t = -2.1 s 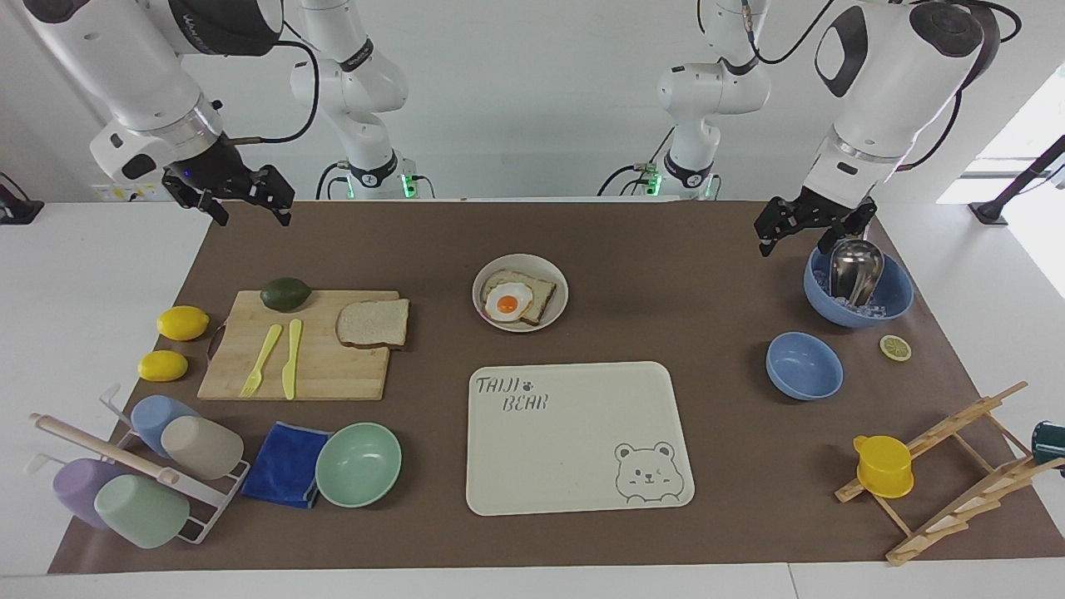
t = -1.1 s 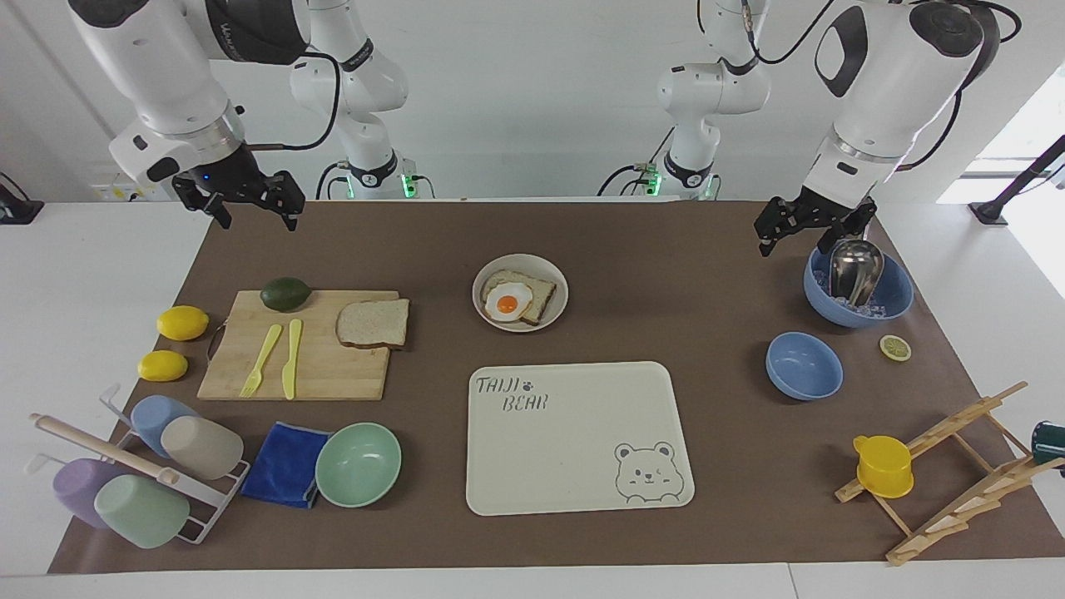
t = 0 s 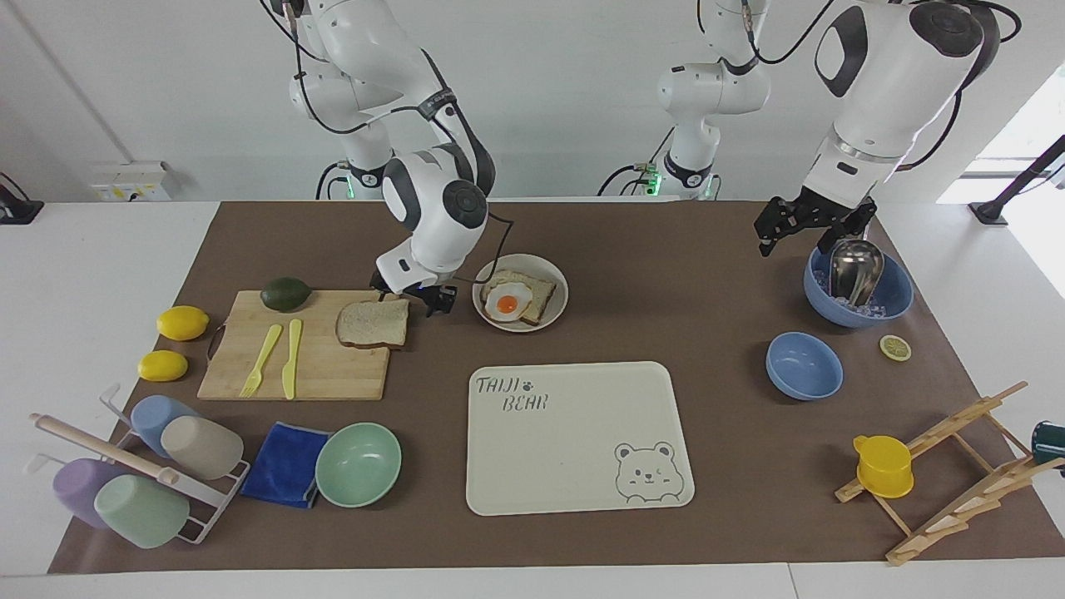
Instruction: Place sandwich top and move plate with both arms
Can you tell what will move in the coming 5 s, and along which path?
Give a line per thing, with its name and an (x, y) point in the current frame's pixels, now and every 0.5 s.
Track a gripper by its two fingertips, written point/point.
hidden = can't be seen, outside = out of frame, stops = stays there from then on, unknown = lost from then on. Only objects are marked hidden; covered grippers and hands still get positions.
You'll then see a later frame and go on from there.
plain bread slice: (373, 323) (373, 323) (370, 324) (366, 324) (407, 314) (482, 298) (506, 298) (517, 298) stops
robot's left gripper: (768, 252)/(822, 249) (768, 252)/(822, 249) (768, 252)/(822, 249) (768, 252)/(822, 249) (769, 252)/(823, 249) (779, 253)/(833, 249) (778, 254)/(831, 249) (770, 259)/(822, 254) (707, 276)/(755, 272) (611, 286)/(654, 284) (560, 286)/(599, 286)
robot's right gripper: (383, 298)/(426, 312) (379, 308)/(420, 324) (373, 310)/(407, 323) (384, 314)/(399, 319) (455, 285)/(460, 287) (506, 278)/(510, 279) (530, 283)/(535, 283) (514, 280)/(553, 286) (403, 261)/(455, 268) (301, 226)/(355, 233) (281, 220)/(336, 225)

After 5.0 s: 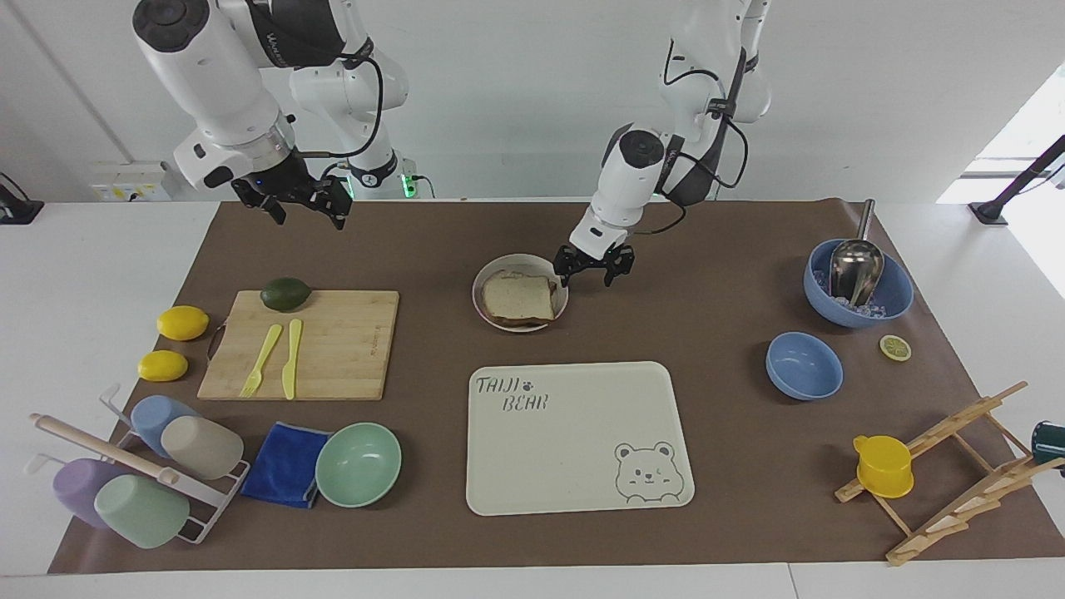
plain bread slice: (517, 298) (517, 298) (517, 298) (517, 298) (517, 298) (513, 295) (520, 303) (535, 332) (564, 384) (589, 441) (585, 453)
round white plate: (519, 293) (519, 293) (519, 293) (519, 293) (519, 293) (518, 288) (523, 295) (538, 318) (562, 364) (584, 417) (582, 431)
bread slice with egg topping: (519, 298) (519, 298) (519, 298) (519, 298) (519, 298) (516, 293) (521, 300) (537, 323) (559, 371) (580, 425) (579, 436)
robot's left gripper: (563, 286)/(602, 286) (552, 288)/(584, 289) (552, 287)/(577, 288) (552, 287)/(571, 288) (555, 287)/(568, 288) (560, 289)/(563, 290) (565, 293)/(567, 293) (580, 302)/(582, 302) (616, 350)/(618, 350) (636, 403)/(638, 403) (631, 414)/(636, 413)
robot's right gripper: (283, 220)/(338, 225) (259, 221)/(314, 224) stops

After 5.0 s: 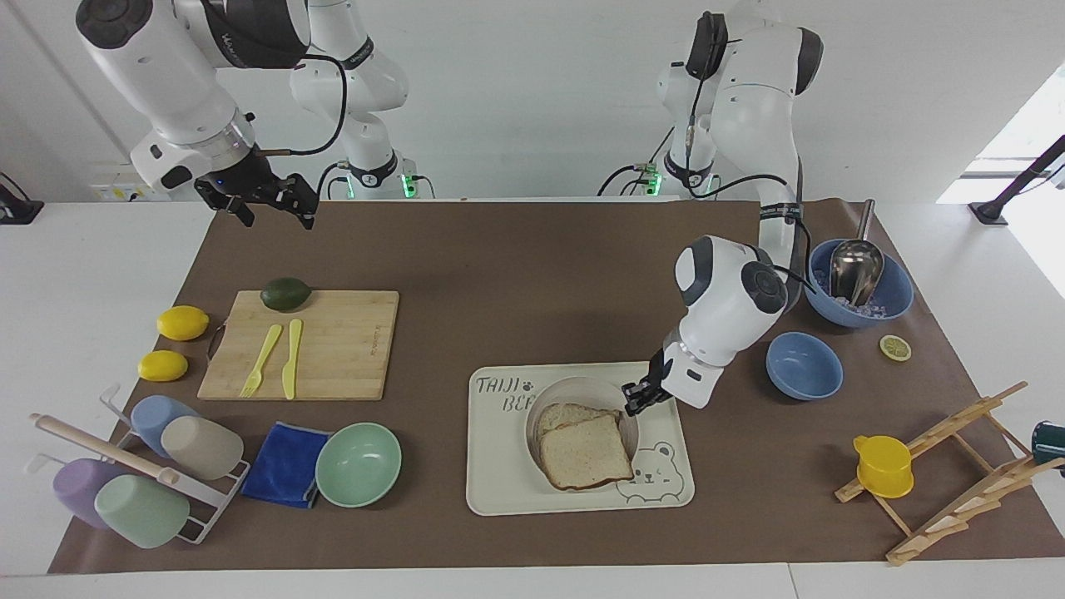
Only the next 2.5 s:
robot's left gripper: (632, 413)/(635, 413) (634, 418)/(668, 411) (706, 389)/(750, 379) (734, 335)/(785, 326) (775, 253)/(830, 250) (768, 228)/(822, 227)

